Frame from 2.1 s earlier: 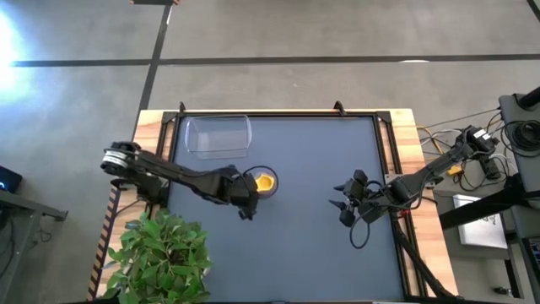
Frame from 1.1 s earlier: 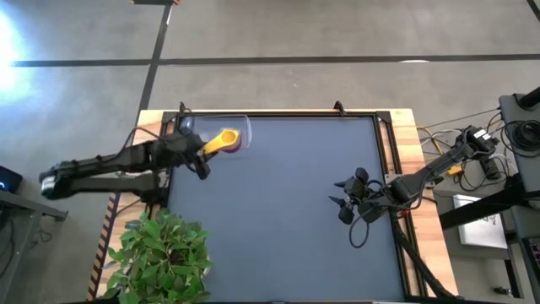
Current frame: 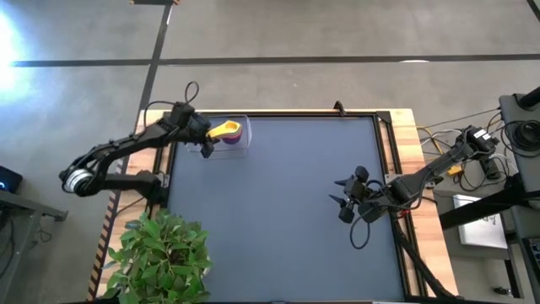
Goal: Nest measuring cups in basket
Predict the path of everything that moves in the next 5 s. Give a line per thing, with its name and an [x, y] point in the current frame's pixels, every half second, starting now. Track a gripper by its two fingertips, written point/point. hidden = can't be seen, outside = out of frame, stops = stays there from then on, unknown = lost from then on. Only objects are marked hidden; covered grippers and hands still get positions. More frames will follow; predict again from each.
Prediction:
stack of nested measuring cups: [225, 133] [225, 135] [225, 149] [220, 169] [220, 168] [223, 159] [234, 140] [237, 136] [237, 136] [235, 135] [233, 134]
clear plastic basket: [218, 137] [218, 138] [216, 147] [213, 158] [213, 157] [215, 150] [223, 138] [225, 136] [225, 136] [224, 134] [223, 132]
robot's left gripper: [217, 136]/[220, 140] [215, 138]/[218, 142] [210, 129]/[217, 138] [212, 135]/[218, 142] [212, 130]/[216, 138] [213, 130]/[216, 136] [213, 120]/[214, 121] [218, 119]/[218, 119] [234, 148]/[234, 148] [225, 160]/[225, 160] [210, 148]/[210, 148]

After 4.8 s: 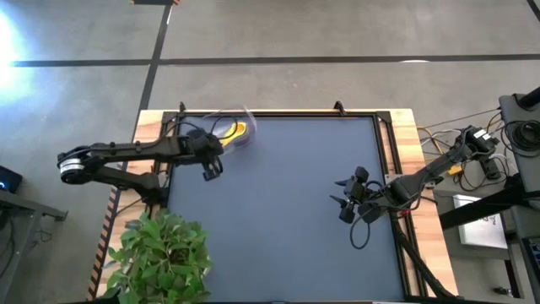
robot's left gripper: [216, 154]/[216, 154] [204, 141]/[204, 141] [211, 153]/[211, 153] [218, 156]/[218, 156] [213, 157]/[213, 157] [206, 157]/[206, 157] [199, 155]/[199, 155] [198, 155]/[198, 155] [201, 158]/[201, 158] [207, 163]/[207, 163] [210, 166]/[210, 166]
robot's right gripper: [330, 195]/[335, 184] [330, 195]/[334, 184] [330, 195]/[334, 184] [322, 196]/[326, 183] [330, 187]/[332, 173] [346, 171]/[348, 157] [365, 154]/[366, 151] [370, 156]/[371, 154] [364, 163]/[364, 162] [358, 169]/[358, 168] [354, 173]/[354, 172]

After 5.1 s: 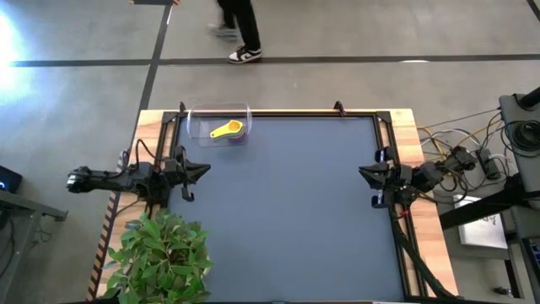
robot's right gripper: [353, 173]/[354, 172] [345, 179]/[345, 177] [342, 182]/[342, 181] stops

